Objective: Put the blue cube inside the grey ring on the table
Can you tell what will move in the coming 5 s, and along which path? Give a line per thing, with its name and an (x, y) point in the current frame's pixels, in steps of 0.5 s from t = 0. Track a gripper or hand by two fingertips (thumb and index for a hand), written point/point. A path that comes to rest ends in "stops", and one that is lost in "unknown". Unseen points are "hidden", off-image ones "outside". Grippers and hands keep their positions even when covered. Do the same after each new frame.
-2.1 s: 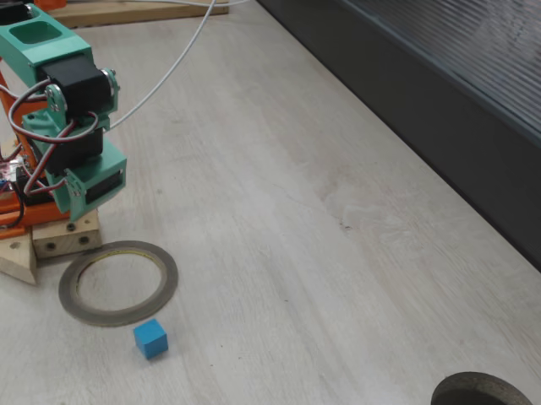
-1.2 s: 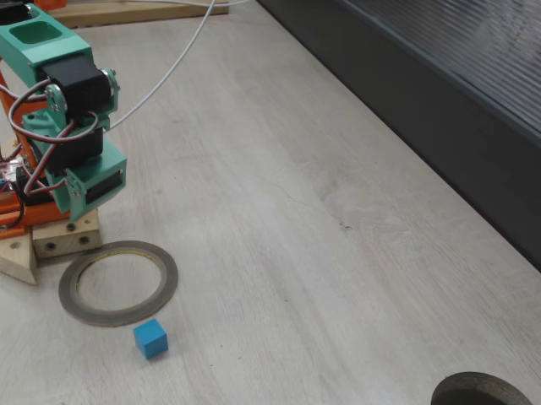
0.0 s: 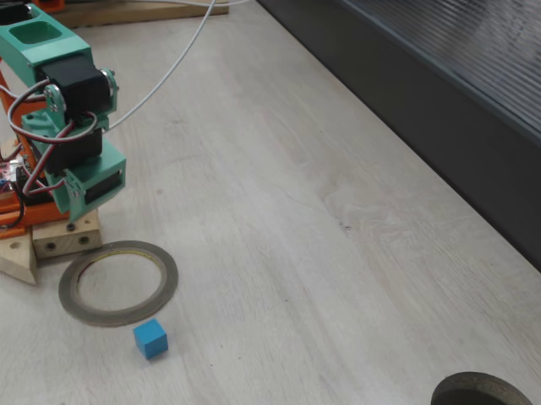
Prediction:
gripper: (66, 218)/(80, 211) (93, 259)/(107, 251) (56, 291)/(75, 285) (56, 290)/(75, 285) (84, 283)/(101, 276) (102, 311)/(120, 303) (117, 347)/(135, 337) (119, 361)/(136, 351) (119, 361)/(135, 352) (118, 362)/(135, 352) (120, 356)/(137, 347)

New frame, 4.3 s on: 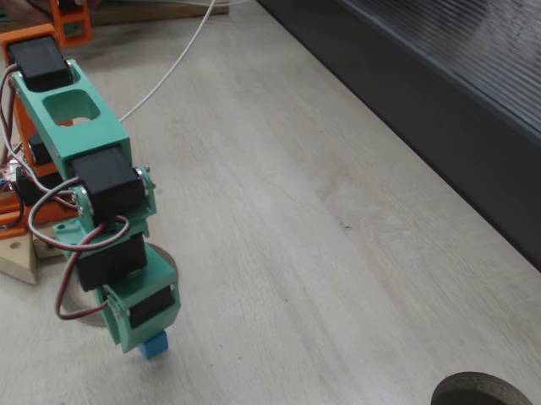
hand on the left: (34, 3)/(49, 17) (35, 3)/(48, 16) (36, 3)/(48, 16) (38, 4)/(48, 17) (40, 5)/(49, 20) (59, 8)/(72, 26) (66, 21)/(78, 42) (64, 24)/(77, 46) (63, 26)/(77, 51) (62, 27)/(76, 54) (59, 26)/(73, 55)
hand on the right: (83, 1)/(90, 6) outside outside outside (78, 1)/(87, 7) (70, 4)/(90, 11) (66, 7)/(70, 19) (58, 6)/(69, 22) (52, 7)/(67, 25) stops
gripper: (119, 361)/(136, 352) (119, 361)/(136, 352) (121, 355)/(138, 345) (110, 332)/(144, 314) (97, 304)/(187, 259) (95, 303)/(188, 258) (97, 309)/(186, 264) (95, 311)/(185, 266) (105, 335)/(195, 288) (105, 335)/(195, 288) (107, 339)/(172, 304)

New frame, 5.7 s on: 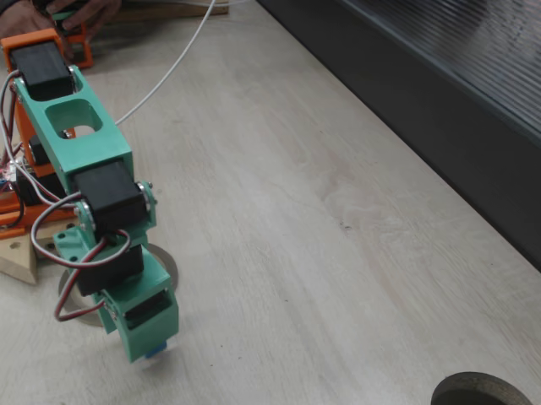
blue cube: (150, 337) hidden hidden (151, 339) (150, 337) (147, 333) (146, 332) (146, 320) (145, 307) (131, 276) (118, 257)
hand on the left: (57, 27)/(72, 57) (57, 27)/(72, 58) (57, 27)/(73, 58) (56, 25)/(70, 55) (55, 22)/(66, 52) (54, 21)/(65, 49) (58, 16)/(66, 40) (61, 12)/(63, 33) (59, 5)/(63, 22) outside outside
hand on the right: (51, 8)/(65, 25) (51, 8)/(66, 26) (51, 8)/(67, 26) (50, 6)/(66, 24) (49, 4)/(66, 22) (49, 4)/(65, 21) (65, 2)/(79, 12) outside outside outside outside
gripper: (107, 340)/(155, 314) (114, 356)/(162, 328) (114, 357)/(163, 329) (114, 357)/(163, 330) (114, 357)/(129, 349) (114, 357)/(129, 349) (114, 357)/(129, 349) (115, 352)/(131, 343) (114, 337)/(131, 328) (101, 307)/(118, 298) (89, 283)/(105, 276)

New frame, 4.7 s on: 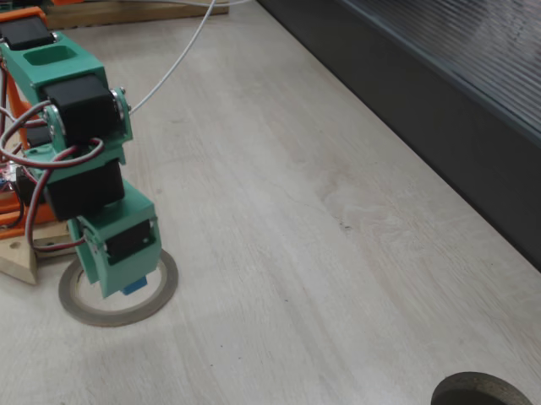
blue cube: (131, 275) (109, 246) (113, 249) (116, 253) (118, 254) (118, 254) (118, 254) (116, 267) (114, 277) stops
gripper: (101, 307)/(118, 298) (80, 269)/(96, 262) (79, 273)/(94, 267) (95, 278)/(108, 270) (95, 277)/(108, 270) (96, 277)/(109, 270) (96, 277)/(109, 270) (95, 278)/(123, 262) (96, 277)/(129, 258) (89, 262)/(123, 243) (80, 231)/(116, 213)

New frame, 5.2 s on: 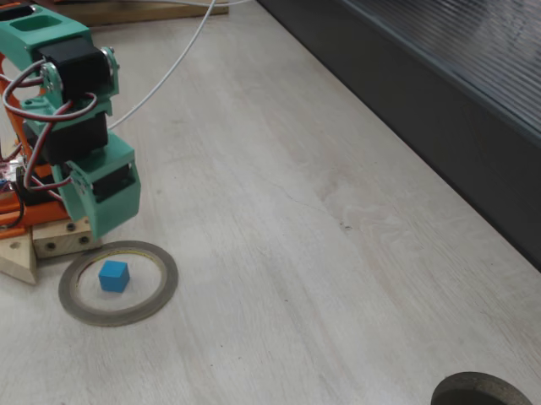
hand on the right: outside outside outside outside (51, 3)/(57, 12) outside outside (117, 1)/(127, 4) outside outside outside
gripper: (79, 231)/(116, 213) (79, 230)/(87, 226) (79, 229)/(79, 229) (66, 221)/(67, 221) stops

